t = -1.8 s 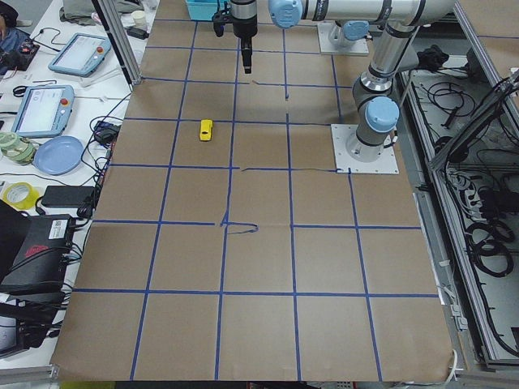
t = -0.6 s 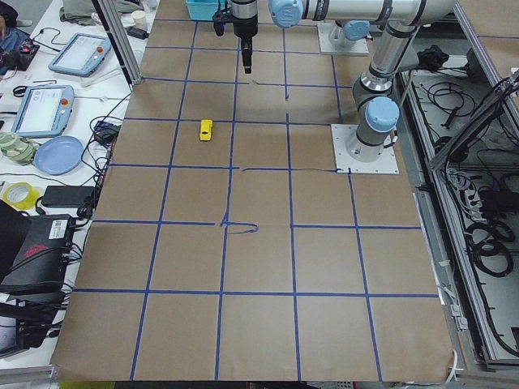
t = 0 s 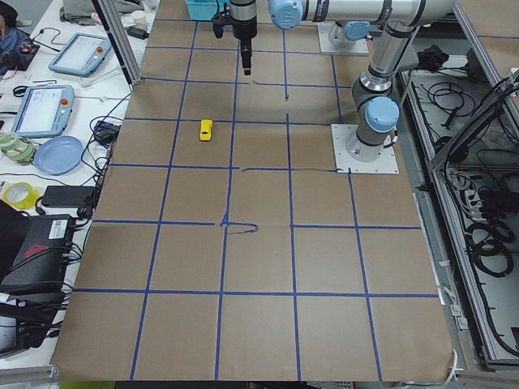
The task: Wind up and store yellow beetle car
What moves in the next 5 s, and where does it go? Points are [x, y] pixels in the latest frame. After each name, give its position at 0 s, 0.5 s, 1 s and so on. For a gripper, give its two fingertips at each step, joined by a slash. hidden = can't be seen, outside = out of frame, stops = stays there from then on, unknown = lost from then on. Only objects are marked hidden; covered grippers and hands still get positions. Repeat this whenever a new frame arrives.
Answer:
robot's left gripper: [248, 75]/[248, 59] [248, 76]/[248, 60] [249, 76]/[248, 60] [249, 76]/[248, 60] [244, 79]/[243, 62] [230, 96]/[219, 81] [228, 111]/[209, 102] [221, 118]/[200, 113] [218, 127]/[198, 123] [219, 131]/[199, 128] [213, 132]/[199, 129]

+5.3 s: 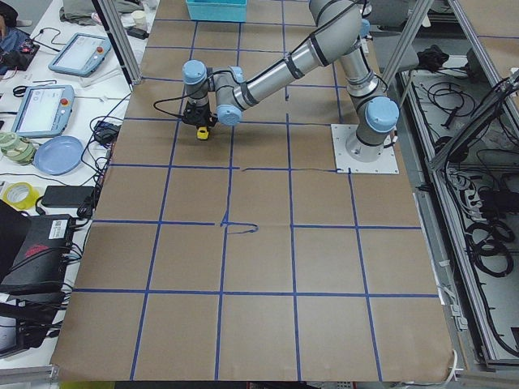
yellow toy beetle car: [204, 129] [205, 118] [207, 112] [207, 117] [208, 121] [206, 131] [205, 143] [203, 152] [203, 158] hidden hidden
robot's left gripper: [208, 130]/[200, 128] [209, 117]/[200, 116] [213, 109]/[205, 108] [214, 114]/[206, 113] [214, 121]/[205, 119] [212, 131]/[203, 130] [210, 143]/[201, 142] [209, 154]/[200, 152] [209, 159]/[198, 158] [210, 154]/[189, 150] [209, 141]/[189, 132]

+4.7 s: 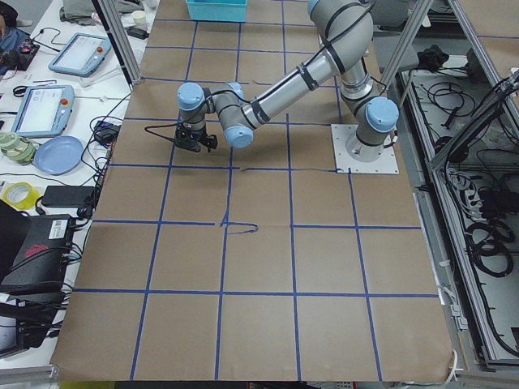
robot's left gripper: [209, 150]/[188, 144] [209, 127]/[191, 116] [207, 94]/[196, 77] [212, 78]/[204, 59] [222, 76]/[218, 58] [233, 78]/[233, 62] [237, 75]/[238, 58] [238, 71]/[239, 55] stops
robot's right gripper: outside outside outside outside [241, 1]/outside [235, 15]/[218, 13] [237, 23]/[221, 23] [237, 24]/[221, 24] [234, 28]/[219, 28] [232, 30]/[222, 30] [228, 24]/[221, 23]

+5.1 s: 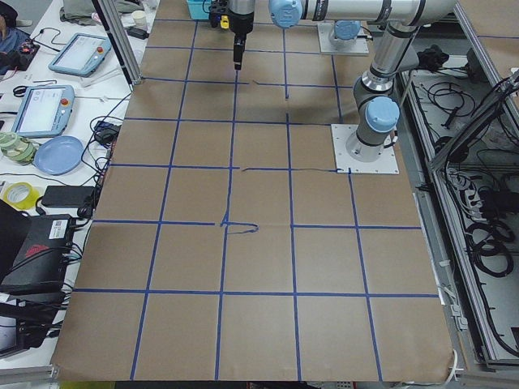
robot's right gripper: [228, 20]/[221, 20] outside outside outside outside outside/[218, 1] outside/[217, 4] outside/[216, 2] outside outside outside

